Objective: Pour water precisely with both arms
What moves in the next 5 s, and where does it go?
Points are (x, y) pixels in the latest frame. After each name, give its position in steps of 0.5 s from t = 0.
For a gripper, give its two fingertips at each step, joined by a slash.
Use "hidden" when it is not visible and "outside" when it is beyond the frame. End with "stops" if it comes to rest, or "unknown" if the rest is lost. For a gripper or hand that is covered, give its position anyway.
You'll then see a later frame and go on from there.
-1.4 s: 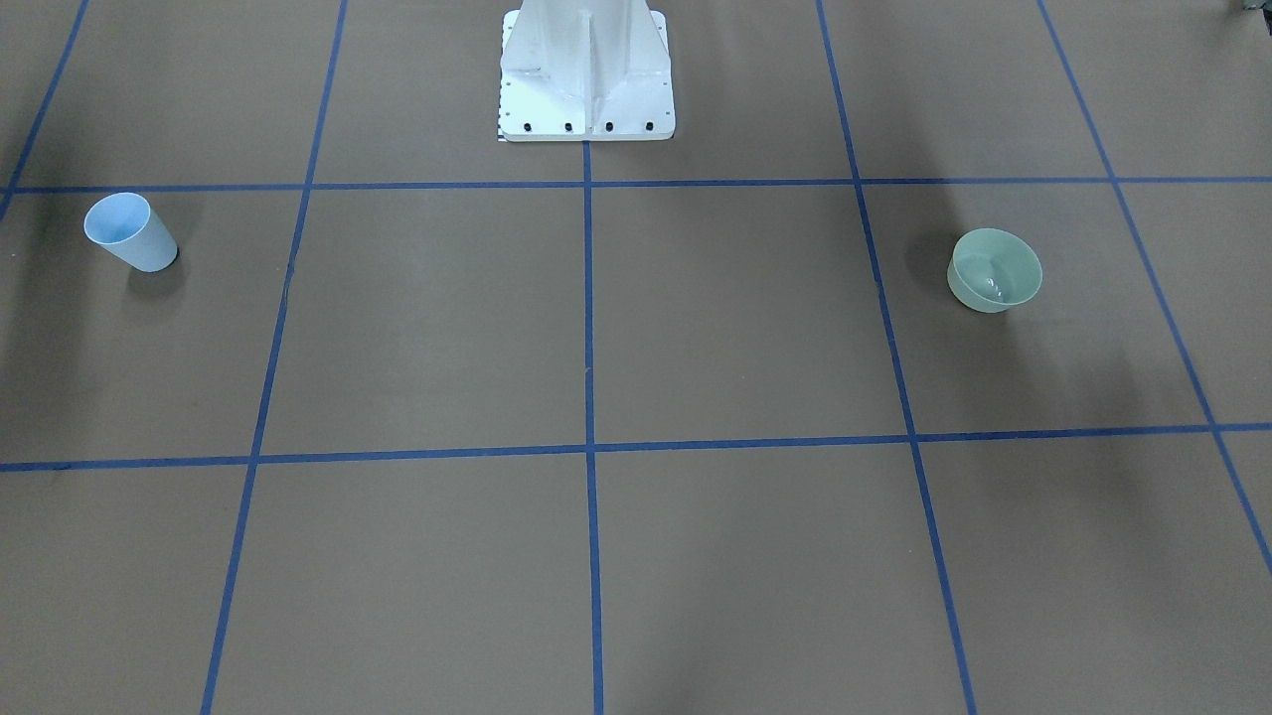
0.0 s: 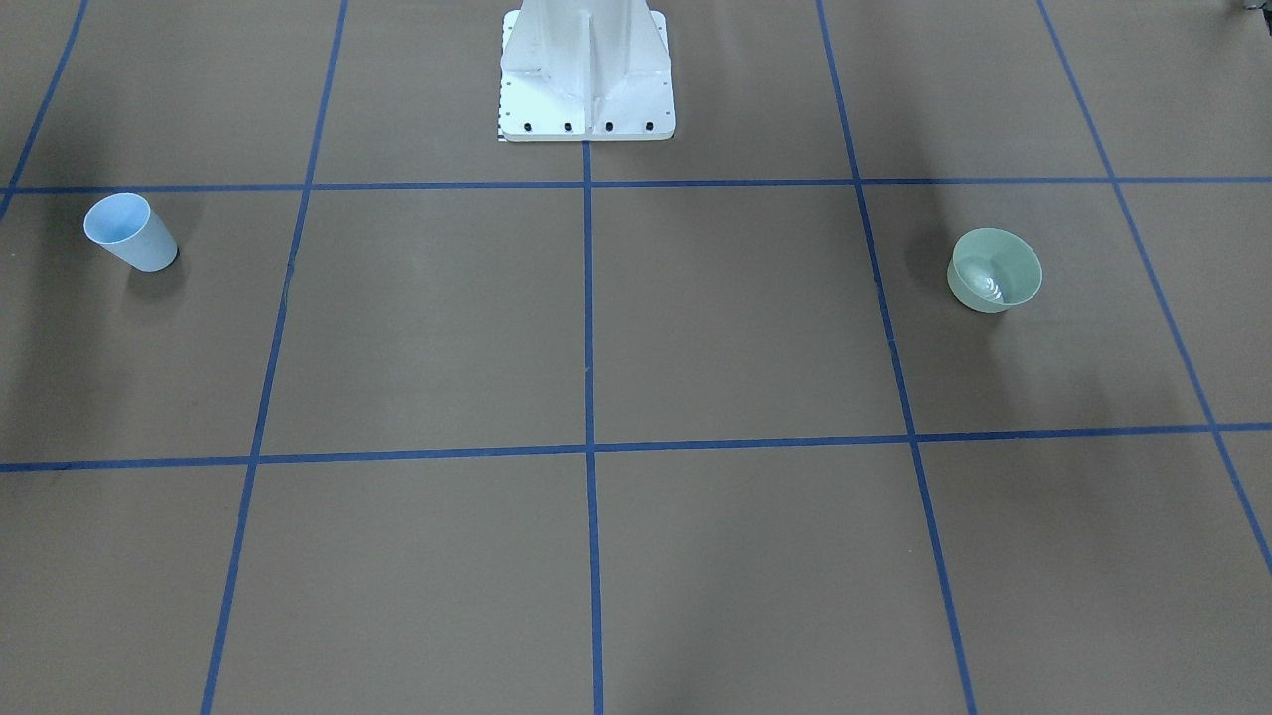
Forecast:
robot's left gripper: outside outside outside outside outside/(1251, 274) (1206, 282)/(1141, 269) (1119, 281)/(1061, 272) (1083, 287)/(1031, 280) (1049, 289)/(1005, 281) (1043, 290)/(1005, 284) (1038, 291)/(1005, 284)

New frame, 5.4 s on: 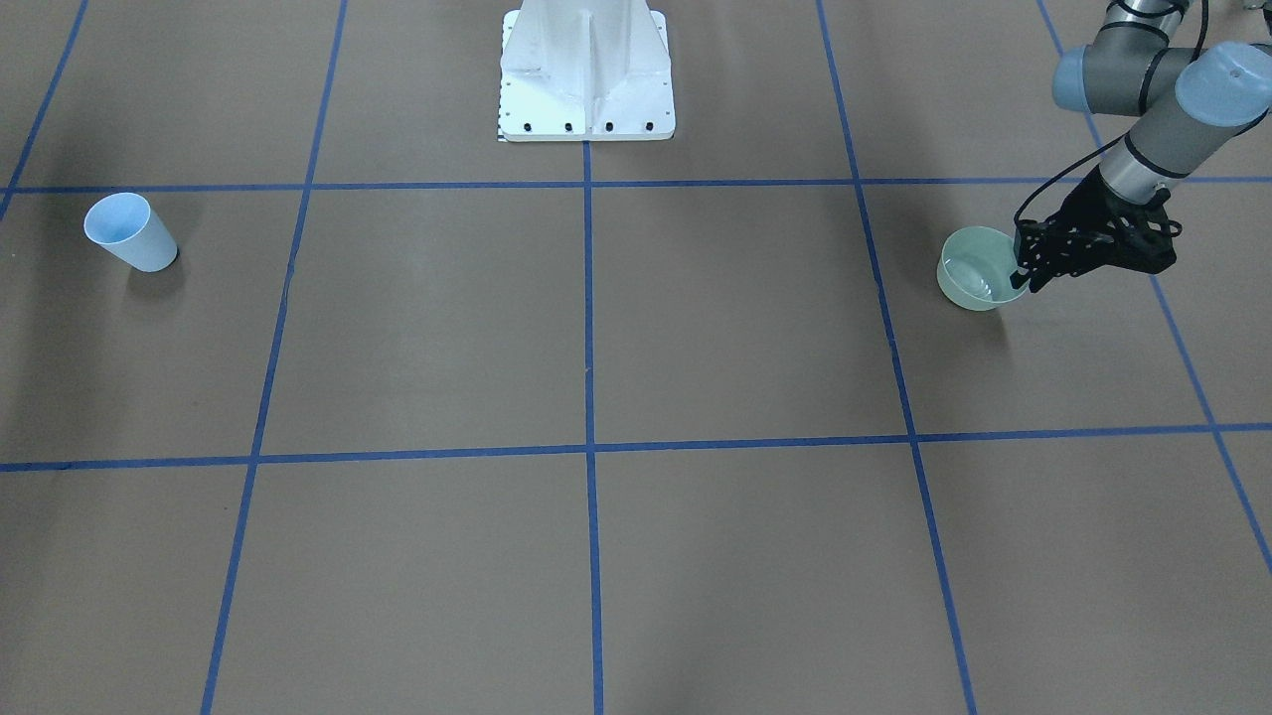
pale green bowl: (982, 268) (946, 268) (909, 268) (811, 289) (713, 310) (614, 331) (600, 334) stops
robot's left gripper: (1026, 291)/(1011, 287) (1001, 281)/(1000, 281) (956, 277)/(955, 277) (848, 318)/(847, 318) (704, 354)/(703, 353) (653, 340)/(651, 340) (641, 334)/(637, 334) (666, 336)/(627, 332) (849, 302)/(771, 287) (1150, 285)/(1065, 260) outside
robot's right gripper: outside outside outside outside outside outside outside outside outside outside (20, 180)/outside

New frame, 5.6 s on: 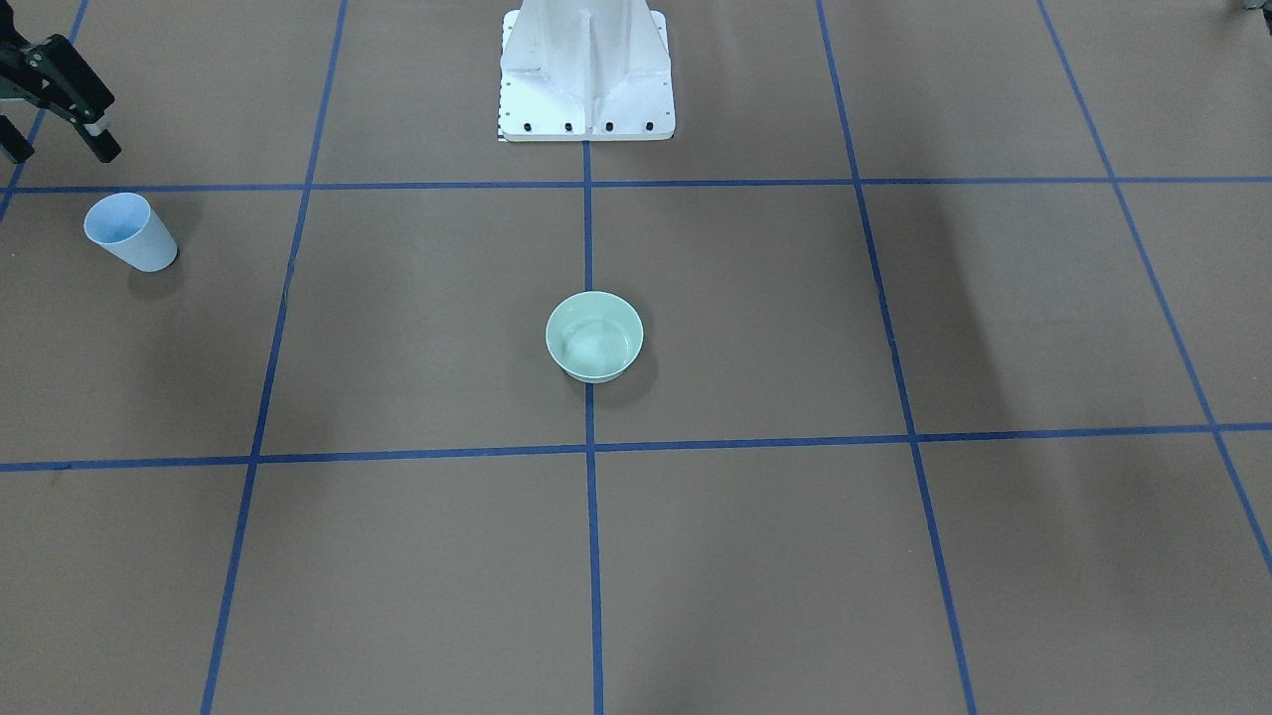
light blue cup: (131, 232) (131, 232) (131, 232) (131, 232) (131, 232) (131, 232) (131, 232) (147, 253) (169, 281) (224, 310) (318, 340)
robot's right gripper: (116, 158)/(37, 159) (164, 173)/(82, 168) (175, 184)/(89, 186) (187, 213)/(107, 226) (181, 197)/(106, 214) (197, 204)/(126, 220) (179, 218)/(139, 227) (158, 227)/(155, 228) (171, 248)/(168, 249) (252, 306)/(250, 306) (343, 327)/(340, 328)

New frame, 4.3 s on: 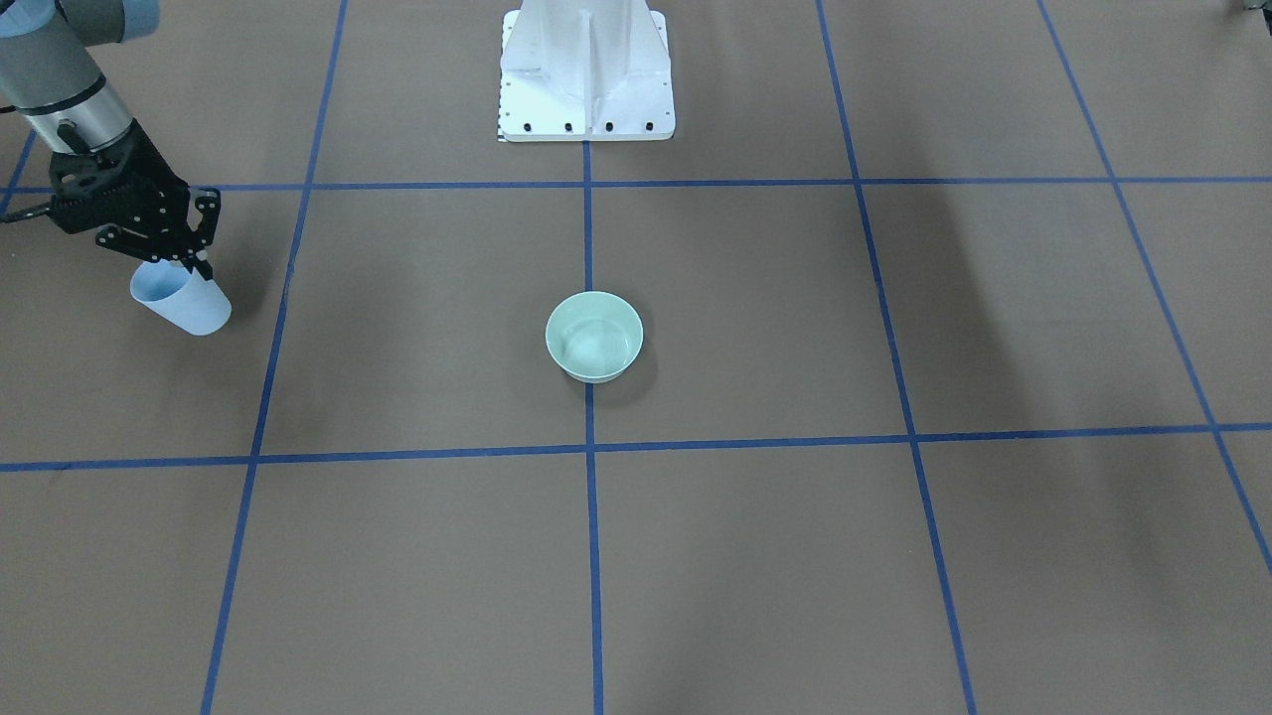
light blue cup: (181, 296) (275, 326) (367, 343) (451, 327) (535, 312) (591, 294) (629, 288) (657, 281) (653, 263) stops
robot's right gripper: (207, 276)/(205, 276) (301, 329)/(299, 330) (391, 316)/(389, 317) (470, 297)/(468, 298) (557, 282)/(555, 284) (630, 264)/(628, 266) (665, 260)/(663, 262) (672, 255)/(670, 256) (661, 237)/(660, 238) stops

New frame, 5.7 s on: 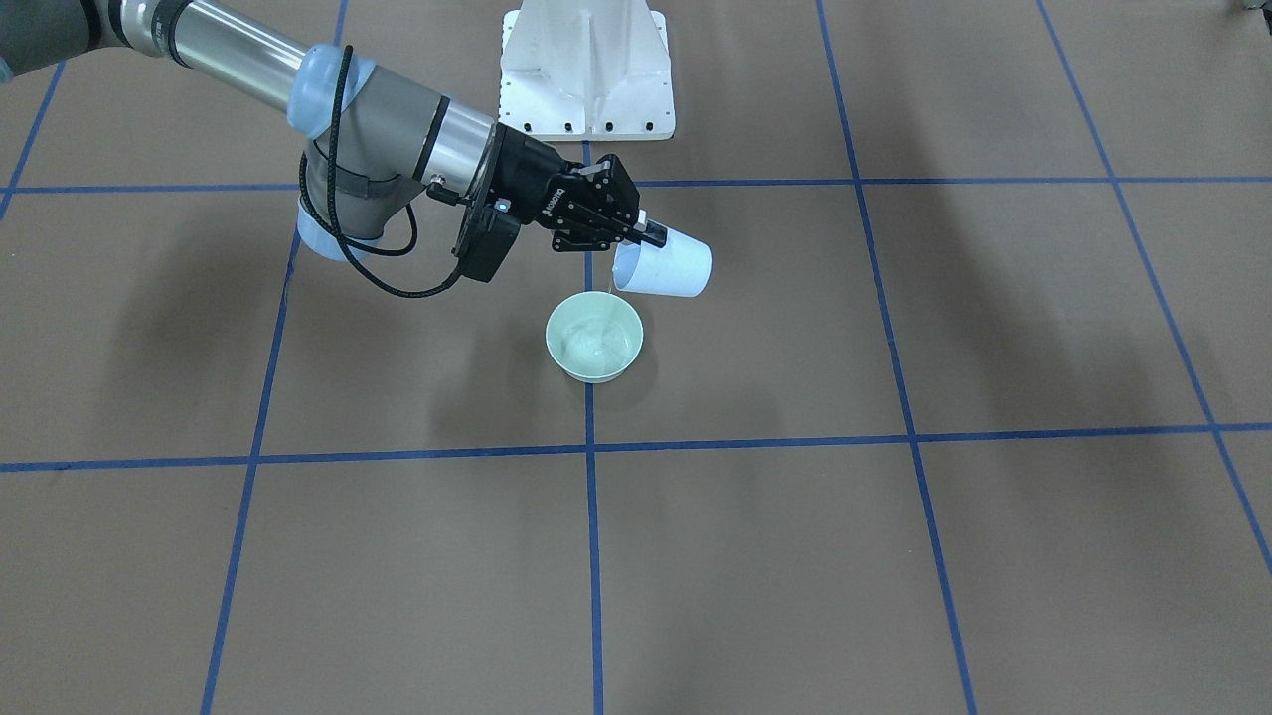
light blue cup: (662, 262) (656, 264) (650, 266) (629, 285) (602, 294) (563, 280) (435, 292) (330, 306) (228, 316) (154, 320) (112, 321)
robot's right gripper: (661, 249)/(660, 250) (652, 249)/(652, 250) (649, 244)/(648, 245) (636, 255)/(635, 257) (613, 286)/(612, 286) (589, 262)/(587, 263) (468, 274)/(465, 274) (338, 294)/(336, 295) (247, 302)/(244, 303) (184, 309)/(182, 310) (140, 309)/(137, 309)

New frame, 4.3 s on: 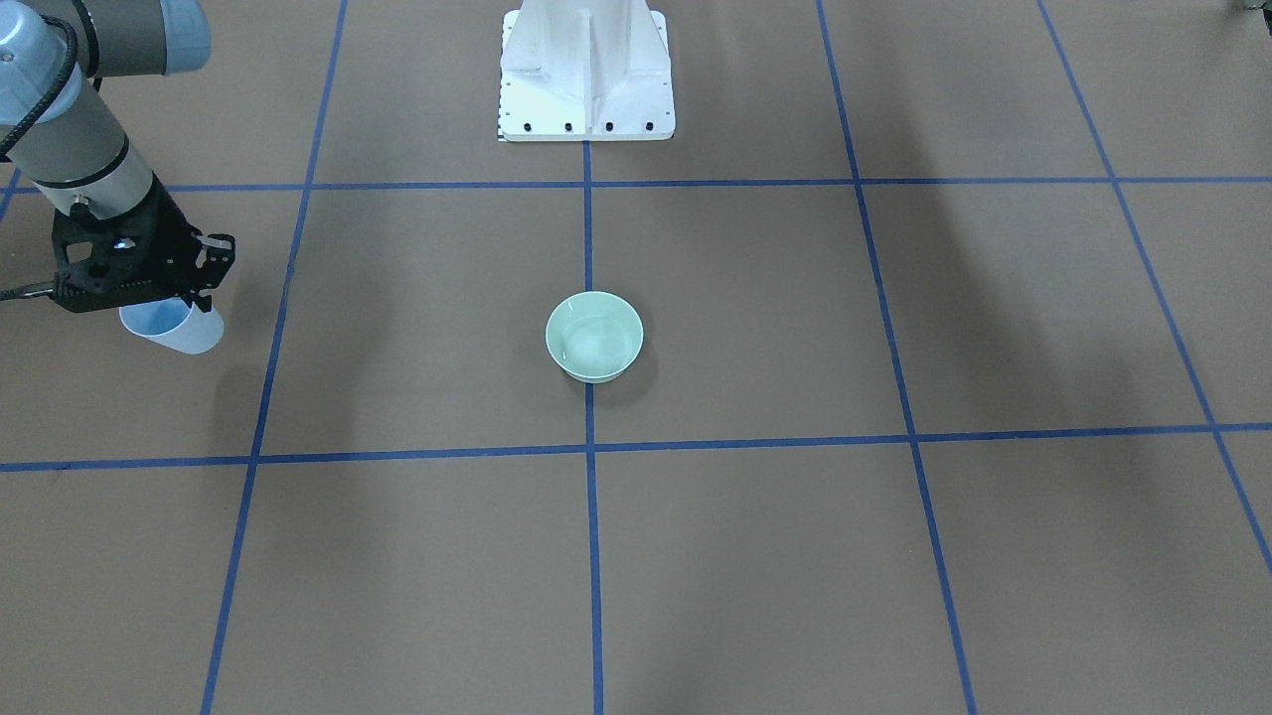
light blue cup: (173, 320) (131, 321) (98, 325) (88, 335) (88, 340) (96, 340) stops
robot's left gripper: outside outside outside outside outside outside outside outside outside (1270, 281)/(1192, 257) (1051, 296)/(980, 272)
robot's right gripper: (210, 306)/(207, 306) (156, 310)/(153, 310) (131, 317)/(128, 317) (120, 329)/(118, 329) (120, 329)/(116, 330) (151, 330)/(105, 337) (139, 337)/(50, 353) outside outside outside outside

